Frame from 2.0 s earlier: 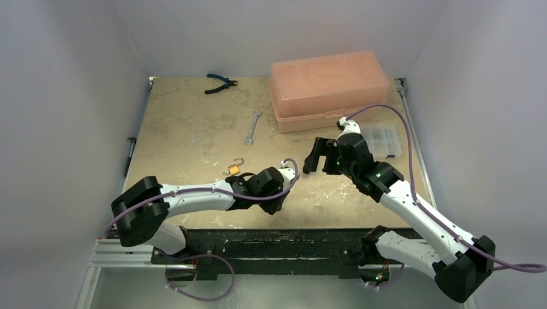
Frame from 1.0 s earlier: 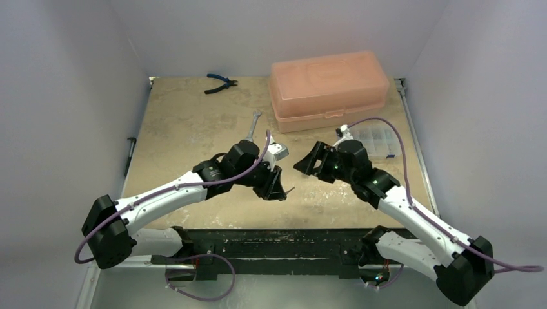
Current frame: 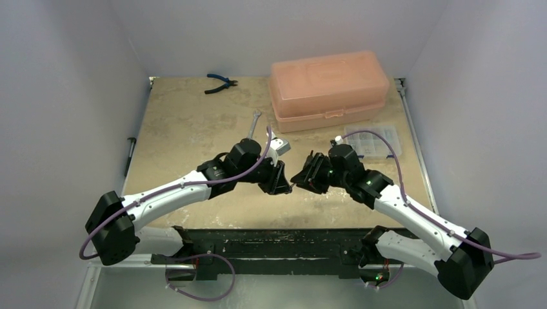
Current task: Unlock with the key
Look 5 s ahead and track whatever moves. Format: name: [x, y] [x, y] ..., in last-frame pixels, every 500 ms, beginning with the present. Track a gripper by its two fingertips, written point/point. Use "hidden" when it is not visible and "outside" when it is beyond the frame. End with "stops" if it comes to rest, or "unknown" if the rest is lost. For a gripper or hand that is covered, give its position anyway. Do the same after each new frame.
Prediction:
robot's left gripper: [289, 187]/[291, 189] [289, 187]/[292, 190] [283, 176]/[291, 185] [276, 174]/[284, 186] [282, 184]/[286, 194] [288, 186]/[292, 195] [289, 182]/[292, 189] [291, 185]/[294, 191] stops
robot's right gripper: [292, 179]/[297, 184] [294, 182]/[294, 182] [303, 185]/[303, 185] [305, 186]/[305, 186] [303, 180]/[303, 180] [301, 180]/[301, 180] [299, 180]/[299, 180] [299, 180]/[299, 180] [299, 182]/[299, 182] [299, 182]/[299, 182] [295, 176]/[299, 183]

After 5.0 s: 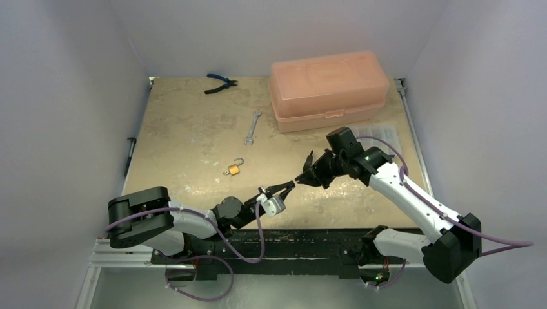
black padlock: [309, 162] [309, 162] [309, 162] [309, 162] [308, 162] [308, 163] [308, 166] [309, 167] [308, 174] [307, 180] [307, 181]
key with black head: [292, 185] [283, 183] [273, 185] [271, 187] [268, 191] [268, 192] [268, 192] [269, 189] [277, 187] [285, 190] [290, 191]
robot's left gripper: [295, 183]/[295, 185] [282, 182]/[283, 183] [271, 186]/[272, 187] [269, 191]/[270, 192] [267, 192]/[267, 193] [267, 193]/[267, 195] [267, 194]/[268, 195] [267, 190]/[268, 191] [277, 189]/[278, 190] [285, 191]/[286, 192] [289, 193]/[290, 193]
robot's right gripper: [297, 179]/[298, 181] [293, 159]/[310, 178] [300, 154]/[322, 165] [302, 157]/[322, 165] [305, 157]/[319, 163] [308, 160]/[311, 161] [307, 163]/[312, 166] [308, 162]/[313, 165] [308, 171]/[312, 175] [306, 176]/[310, 180] [306, 178]/[310, 182]

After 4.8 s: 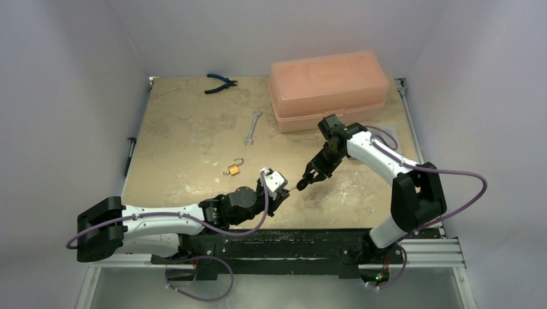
key with black head: [289, 191] [292, 192] [294, 192] [296, 192] [297, 191] [298, 191] [298, 190] [298, 190] [300, 189] hidden hidden
robot's left gripper: [288, 192]/[289, 193] [292, 192]/[293, 193] [294, 192]/[295, 193] [295, 192]/[296, 193] [296, 190]/[297, 191] [297, 190]/[298, 191] [298, 189]/[299, 190] [297, 189]/[298, 190] [299, 189]/[300, 189] stops

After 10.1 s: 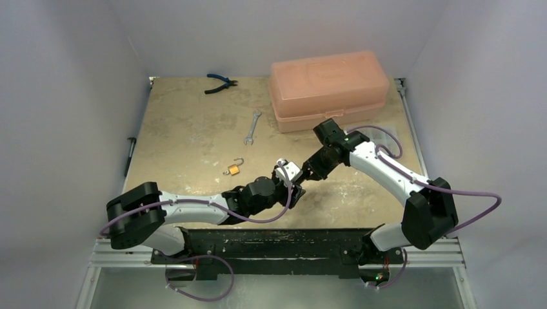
black padlock: [303, 176] [301, 184] [297, 168] [289, 163] [287, 163] [288, 161] [289, 160] [284, 155] [280, 150] [279, 146] [278, 143]
key with black head: hidden hidden [293, 182] [286, 179] [285, 180] [287, 178] [288, 177] [285, 172] [281, 167] [281, 163] [281, 160]
robot's left gripper: [296, 179]/[305, 189] [284, 168]/[303, 184] [274, 160]/[290, 165] [284, 167]/[287, 173] [287, 169]/[286, 172] [289, 168]/[289, 170] [289, 167]/[289, 169] [283, 164]/[285, 165] [280, 157]/[282, 158] [280, 153]/[282, 154] [280, 150]/[281, 151]
robot's right gripper: [302, 173]/[306, 178] [302, 180]/[306, 184] [296, 164]/[300, 167] [287, 159]/[289, 159] [286, 161]/[286, 160] [286, 159]/[286, 159] [283, 159]/[288, 155] [289, 150]/[302, 144] [292, 164]/[300, 157] [283, 167]/[288, 162] [279, 167]/[283, 164]

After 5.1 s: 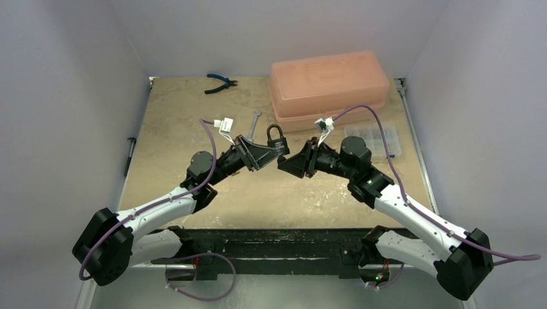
key with black head: [281, 159] [280, 158] [280, 157] [279, 157] [279, 161] [279, 162] [278, 164] [280, 166] [281, 167] [283, 167] [284, 173]
robot's left gripper: [279, 149]/[281, 151] [279, 148]/[280, 149] [278, 149]/[280, 149] [277, 147]/[278, 149] [277, 152]/[276, 155] [277, 152]/[276, 156] [276, 155]/[274, 159] [276, 158]/[272, 163] [278, 159]/[275, 164] [281, 157]/[280, 161] [283, 164]/[282, 168]
robot's right gripper: [279, 165]/[282, 163] [278, 163]/[282, 161] [278, 161]/[280, 160] [277, 160]/[277, 160] [277, 165]/[277, 165] [278, 165]/[278, 165] [277, 168]/[277, 168] [278, 172]/[278, 172] [281, 175]/[279, 172] [287, 172]/[290, 158] [284, 165]/[289, 154]

